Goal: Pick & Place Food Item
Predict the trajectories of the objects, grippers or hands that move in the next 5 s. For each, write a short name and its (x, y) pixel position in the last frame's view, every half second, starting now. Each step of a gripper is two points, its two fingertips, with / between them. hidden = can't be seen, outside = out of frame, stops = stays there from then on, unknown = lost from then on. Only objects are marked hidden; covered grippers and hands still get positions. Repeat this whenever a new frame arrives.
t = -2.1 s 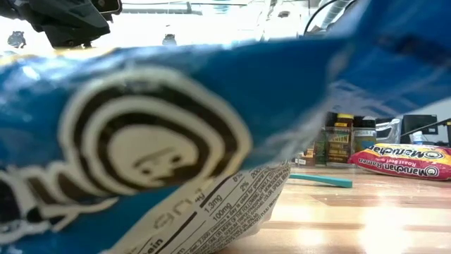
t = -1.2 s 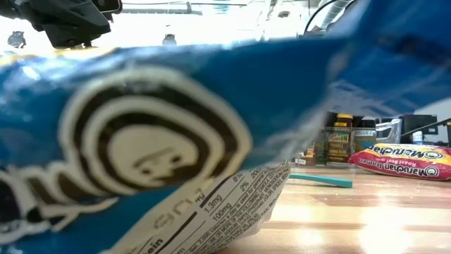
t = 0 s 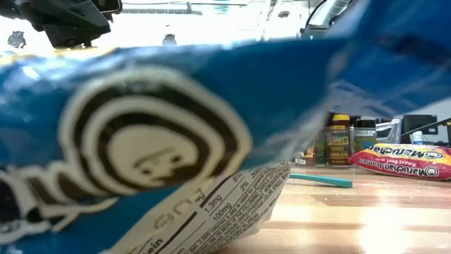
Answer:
robot's right gripper: (324, 127)/(341, 128) (326, 114)/(344, 116) (326, 115)/(344, 118) (327, 115)/(345, 118) (327, 125)/(346, 127) (325, 126)/(345, 129) (323, 126)/(349, 129) (322, 117)/(349, 122) (324, 89)/(347, 100) (336, 52)/(354, 76) (395, 31)/(403, 70)

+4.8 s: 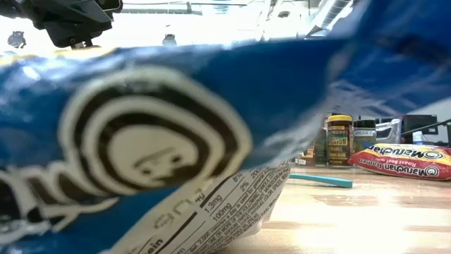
robot's right gripper: (364, 36)/(376, 70) (447, 2)/(434, 63) (436, 24)/(443, 90) outside outside outside outside outside outside outside outside

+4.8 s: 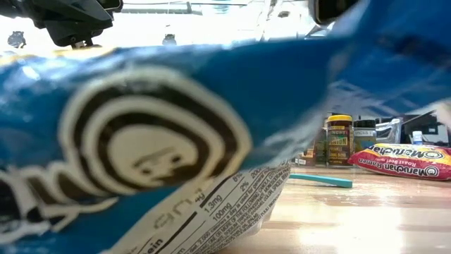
pink and yellow chili shrimp ramen packet: (444, 106) (350, 65) (300, 38) (279, 26) (267, 27) (261, 35) hidden hidden hidden hidden hidden
robot's right gripper: (437, 28)/(437, 28) outside outside outside outside outside (249, 21)/(249, 21) (246, 49)/(246, 49) (245, 52)/(245, 52) (237, 73)/(237, 73) (231, 93)/(231, 93)

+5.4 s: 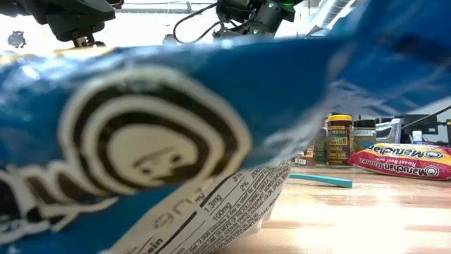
robot's left gripper: (112, 17)/(112, 17) (114, 14)/(114, 14) (114, 13)/(114, 13) (114, 13)/(114, 13) (114, 13)/(114, 13) (115, 9)/(115, 9) outside outside outside outside outside
robot's right gripper: (225, 98)/(225, 98) (218, 94)/(222, 97) (219, 81)/(224, 87) (233, 85)/(233, 86) (232, 102)/(232, 102) (224, 120)/(224, 120) (223, 118)/(223, 118) (223, 86)/(223, 86) (240, 19)/(240, 19) outside outside

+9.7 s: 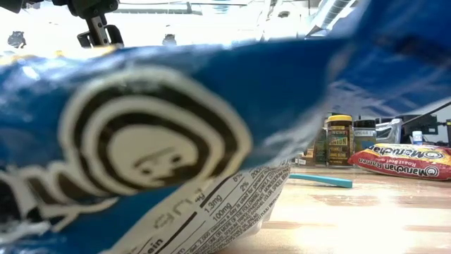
multicoloured ramen packet: hidden hidden hidden hidden hidden hidden (372, 59) (315, 45) (283, 48) hidden hidden
robot's right gripper: outside outside outside outside outside (426, 38)/(426, 38) outside (307, 2)/(307, 2) (251, 10)/(251, 10) (214, 19)/(214, 19) (226, 47)/(226, 47)

